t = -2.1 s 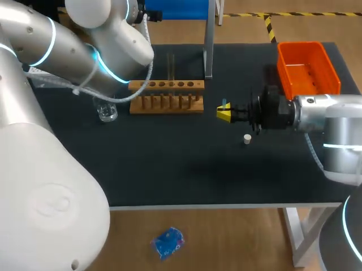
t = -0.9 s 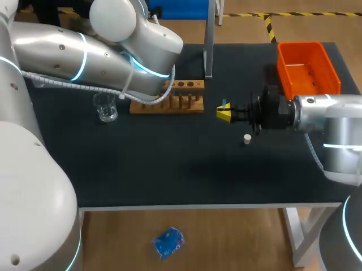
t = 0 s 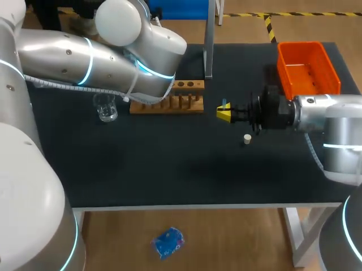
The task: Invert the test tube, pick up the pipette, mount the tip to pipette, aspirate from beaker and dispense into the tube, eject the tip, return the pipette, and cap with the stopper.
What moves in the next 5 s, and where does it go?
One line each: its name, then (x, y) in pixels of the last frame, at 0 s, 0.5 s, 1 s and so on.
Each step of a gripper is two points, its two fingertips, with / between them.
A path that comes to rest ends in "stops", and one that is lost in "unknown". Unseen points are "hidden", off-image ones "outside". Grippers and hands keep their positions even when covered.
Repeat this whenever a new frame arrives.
white and blue pipette: hidden hidden hidden hidden hidden hidden hidden hidden (115, 5) (125, 9) (135, 13)
robot's left gripper: (129, 8)/(155, 9) (129, 6)/(154, 8) (135, 8)/(148, 8) (139, 6)/(146, 6) outside outside outside outside outside outside outside

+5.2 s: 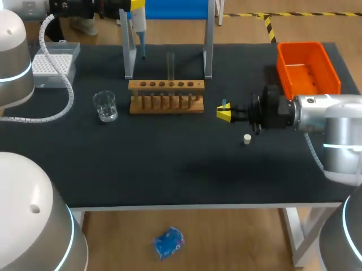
white and blue pipette: (139, 15) (169, 30) (200, 45) (204, 48) (209, 56) (212, 61) (210, 61) (210, 60) stops
translucent blue pipette tip: (224, 108) (224, 108) (224, 108) (224, 108) (224, 108) (224, 108) (223, 108) (219, 108) (214, 108) (210, 109) (206, 109)
robot's left gripper: outside (169, 7)/(171, 13) (205, 28)/(207, 34) (210, 26)/(211, 32) (217, 44)/(218, 50) (220, 45)/(221, 53) (218, 46)/(219, 54) stops
robot's right gripper: (215, 113)/(215, 111) (215, 113)/(215, 111) (215, 113)/(215, 111) (215, 113)/(215, 111) (215, 113)/(215, 111) (215, 113)/(215, 111) (215, 113)/(215, 111) (215, 113)/(215, 111) (206, 113)/(206, 111) (198, 112)/(198, 111) (198, 111)/(198, 110)

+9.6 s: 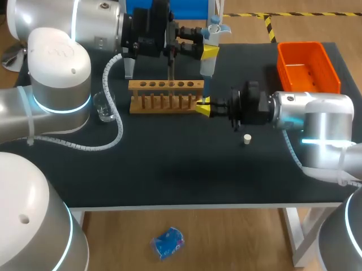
white and blue pipette: (209, 55) (209, 56) (209, 57) (209, 58) (209, 58) (209, 58) (209, 58) (199, 54) (151, 57) (133, 53) (115, 49)
translucent blue pipette tip: (203, 105) (203, 106) (202, 107) (202, 108) (202, 108) (201, 108) (201, 108) (190, 102) (150, 104) (134, 99) (118, 94)
robot's left gripper: (218, 42)/(219, 49) (218, 42)/(219, 49) (218, 41)/(219, 48) (217, 43)/(218, 51) (217, 44)/(218, 51) (217, 44)/(218, 51) (217, 44)/(218, 51) (206, 38)/(208, 46) (155, 41)/(158, 48) (144, 41)/(147, 48) (110, 31)/(114, 38)
robot's right gripper: (194, 106)/(194, 105) (195, 107)/(195, 105) (193, 105)/(194, 104) (194, 106)/(196, 97) (199, 117)/(203, 91) (221, 120)/(222, 93) stops

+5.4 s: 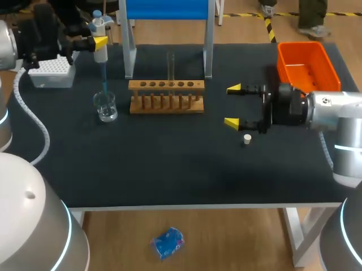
robot's right gripper: (222, 119)/(224, 93) (219, 124)/(220, 98) (190, 130)/(194, 105) (162, 129)/(167, 104) (150, 129)/(156, 105) (143, 131)/(149, 108) (132, 130)/(138, 108) (126, 128)/(133, 106) stops

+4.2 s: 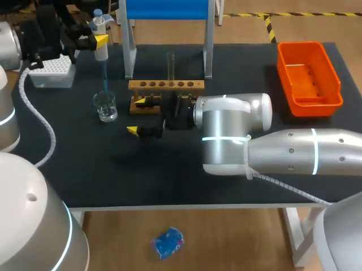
white and blue pipette: (101, 45) (102, 47) (103, 50) (103, 50) (102, 56) (105, 65) (104, 70) (103, 72) stops
translucent blue pipette tip: (106, 88) (106, 90) (107, 92) (107, 91) (106, 95) (109, 100) (108, 104) (107, 106) stops
robot's left gripper: (103, 29)/(107, 36) (105, 36)/(109, 42) (105, 35)/(109, 42) (106, 35)/(110, 41) (105, 41)/(109, 48) (106, 51)/(110, 58) (106, 56)/(110, 62) (104, 58)/(108, 64) (103, 61)/(107, 67) stops
robot's right gripper: (126, 129)/(132, 107) (126, 129)/(132, 107) (126, 129)/(132, 107) (126, 129)/(132, 107) (126, 129)/(132, 107) (126, 129)/(132, 107) (126, 129)/(132, 107) (126, 129)/(132, 107) (126, 129)/(132, 107) (126, 129)/(132, 107) (125, 118)/(132, 95)

